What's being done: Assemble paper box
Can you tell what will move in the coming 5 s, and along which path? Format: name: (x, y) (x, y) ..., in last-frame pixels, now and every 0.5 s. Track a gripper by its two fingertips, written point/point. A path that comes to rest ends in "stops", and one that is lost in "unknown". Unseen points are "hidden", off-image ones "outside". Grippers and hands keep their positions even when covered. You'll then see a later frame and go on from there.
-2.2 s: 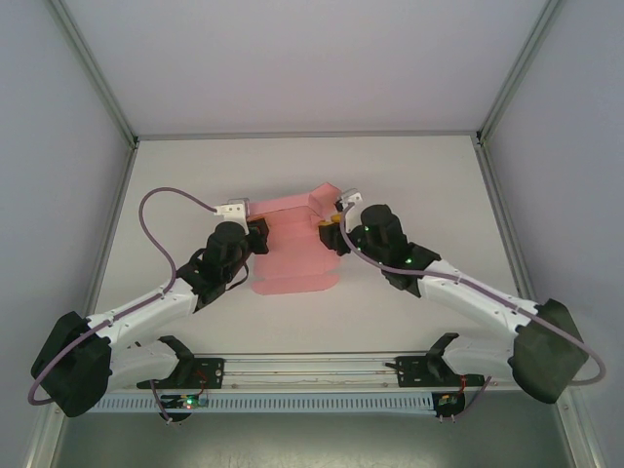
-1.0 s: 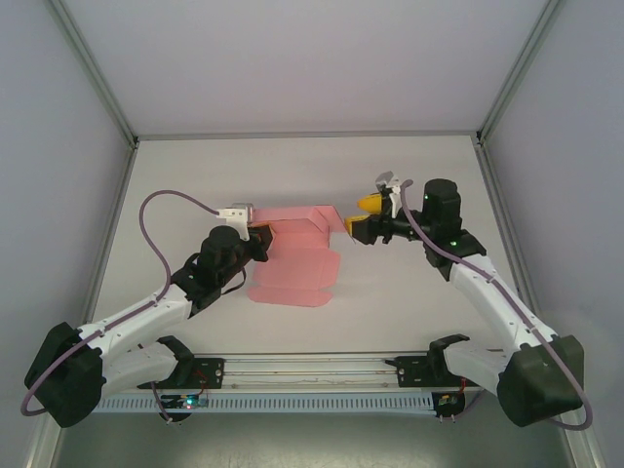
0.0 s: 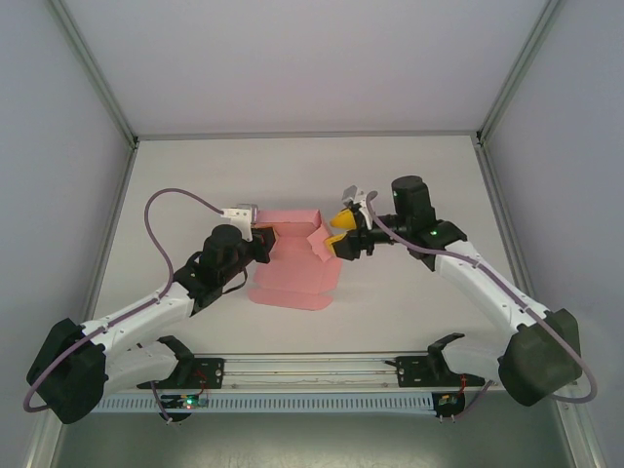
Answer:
pink paper box: (294, 256) (291, 255) (292, 249) (298, 239) (308, 229) (308, 231) (308, 232) (301, 234) (293, 236) (273, 246) (261, 263)
robot's left gripper: (272, 227)/(274, 227) (272, 226)/(274, 226) (267, 226)/(269, 226) (269, 223)/(271, 223) (275, 218)/(277, 217) (276, 219)/(277, 218) (271, 228)/(273, 227) (271, 228)/(273, 228) (263, 225)/(265, 225) (266, 207)/(268, 209) (275, 222)/(275, 224)
robot's right gripper: (324, 242)/(330, 223) (311, 238)/(320, 223) (306, 227)/(315, 218) (325, 200)/(326, 199) (333, 184)/(334, 184) (329, 181)/(330, 181) (321, 198)/(333, 192) (311, 212)/(341, 189) (344, 209)/(377, 193) (363, 217)/(397, 207) (369, 221)/(403, 211)

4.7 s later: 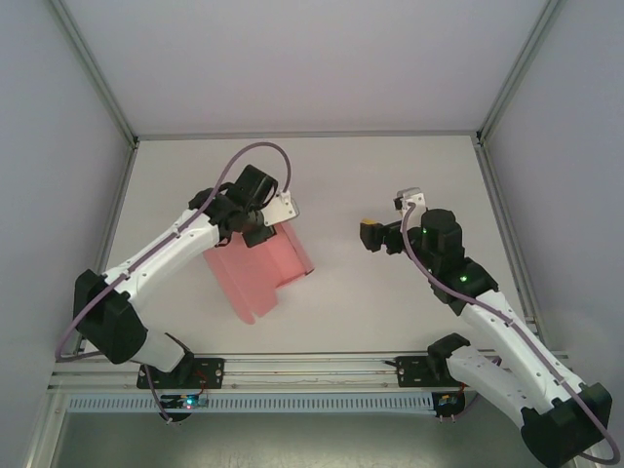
pink paper box: (256, 265) (263, 262) (284, 262) (300, 261) (301, 261) (297, 263) (298, 256) stops
robot's left gripper: (266, 222)/(267, 224) (282, 232)/(282, 234) (313, 232)/(309, 246) (329, 196)/(335, 231) (265, 195)/(301, 212) (290, 234)/(291, 234) (302, 234)/(302, 235) (307, 221)/(306, 239) (270, 198)/(288, 232) (245, 226)/(274, 247) (254, 225)/(273, 242)
robot's right gripper: (365, 219)/(399, 208) (373, 222)/(407, 214) (387, 223)/(423, 217) (385, 227)/(420, 223) (384, 229)/(418, 226) (384, 229)/(418, 227) (372, 236)/(403, 228) (364, 242)/(393, 231) (360, 242)/(388, 230) (344, 231)/(364, 209) (330, 237)/(341, 219)

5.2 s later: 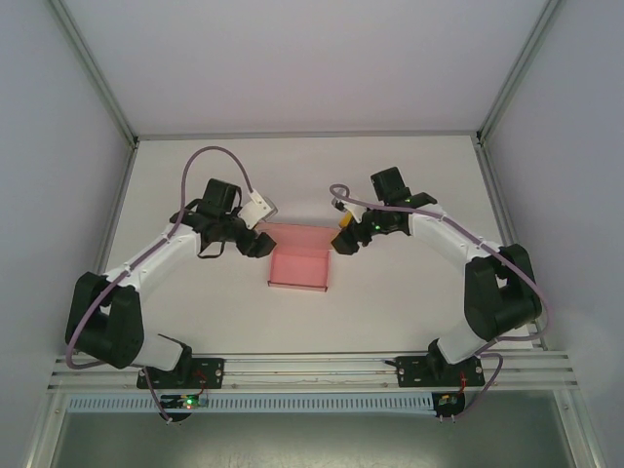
pink paper box: (299, 255) (301, 253) (303, 250) (305, 248) (304, 231) (309, 214) (310, 205) (309, 202) (308, 203) (306, 214) (304, 222)
robot's left gripper: (261, 225)/(275, 242) (272, 229)/(277, 237) (270, 234)/(274, 239) (272, 237)/(272, 237) (272, 222)/(273, 223) (283, 204)/(283, 204) (283, 191)/(284, 191) (285, 184)/(285, 184) (282, 193)/(283, 193) (282, 204)/(283, 204) (280, 214)/(281, 214)
robot's right gripper: (329, 242)/(339, 225) (329, 236)/(332, 230) (331, 231)/(331, 231) (334, 228)/(334, 228) (331, 215)/(331, 215) (338, 196)/(338, 196) (335, 186)/(335, 186) (332, 179)/(332, 179) (329, 188)/(329, 188) (327, 202)/(328, 202) (327, 210)/(327, 210)

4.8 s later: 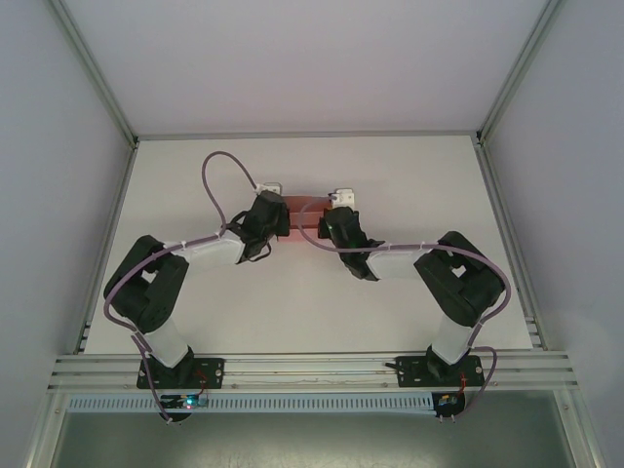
pink paper box: (305, 218) (303, 226) (300, 233) (295, 241) (292, 248) (292, 247) (293, 245) stops
robot's left gripper: (282, 212)/(282, 212) (278, 219)/(284, 220) (264, 220)/(291, 222) (228, 221)/(262, 208) (243, 230)/(270, 211) (257, 239)/(281, 222) (265, 244)/(282, 231) (266, 246)/(281, 235) (263, 249)/(279, 238) (264, 251)/(279, 242) (268, 251)/(283, 243)
robot's right gripper: (328, 207)/(328, 207) (328, 213)/(328, 213) (323, 220)/(324, 220) (324, 226)/(324, 226) (319, 230)/(320, 230) (319, 233)/(319, 233) (319, 243)/(321, 242) (310, 257)/(329, 245) (305, 258)/(335, 238) (326, 219)/(357, 214) (307, 230)/(332, 227)

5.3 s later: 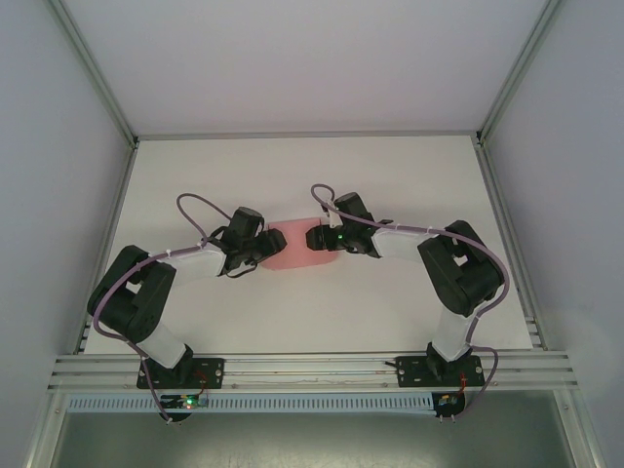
pink paper box: (297, 244) (297, 243) (300, 242) (302, 241) (304, 240) (304, 240) (304, 238) (308, 233) (314, 222) (320, 205) (320, 209)
robot's left gripper: (269, 250)/(284, 242) (267, 250)/(284, 242) (272, 250)/(287, 243) (282, 245)/(285, 243) (280, 247)/(282, 245) (280, 247)/(282, 245) (280, 246)/(282, 243) (261, 233)/(282, 221) (244, 200)/(274, 210) (303, 215)/(322, 251) (298, 212)/(314, 248)
robot's right gripper: (308, 238)/(322, 236) (311, 236)/(322, 235) (312, 235)/(324, 234) (320, 234)/(340, 234) (319, 233)/(337, 237) (315, 238)/(334, 245) (314, 231)/(322, 236) (320, 227)/(325, 231) (327, 218)/(333, 222) (332, 201)/(338, 208) (330, 205)/(335, 215)

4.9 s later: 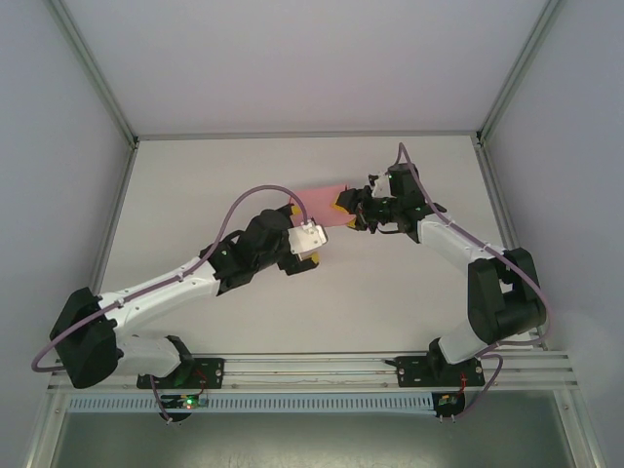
pink paper box: (321, 208) (316, 213) (315, 214) (309, 219) (304, 236) (302, 255) (300, 260) (300, 261) (301, 259) stops
robot's left gripper: (300, 215)/(316, 251) (296, 211)/(307, 237) (300, 215)/(305, 229) (299, 217)/(304, 231) (286, 237)/(290, 251) (286, 251)/(287, 264) (288, 256)/(288, 268) (289, 256)/(289, 267) (290, 254)/(291, 266) stops
robot's right gripper: (332, 203)/(337, 212) (327, 207)/(330, 218) (328, 208)/(331, 220) (332, 197)/(339, 220) (368, 185)/(391, 200) (355, 207)/(382, 197) (328, 254)/(342, 234) (330, 250)/(339, 239) (332, 244)/(332, 244) (330, 239)/(330, 239) (326, 236)/(326, 236)

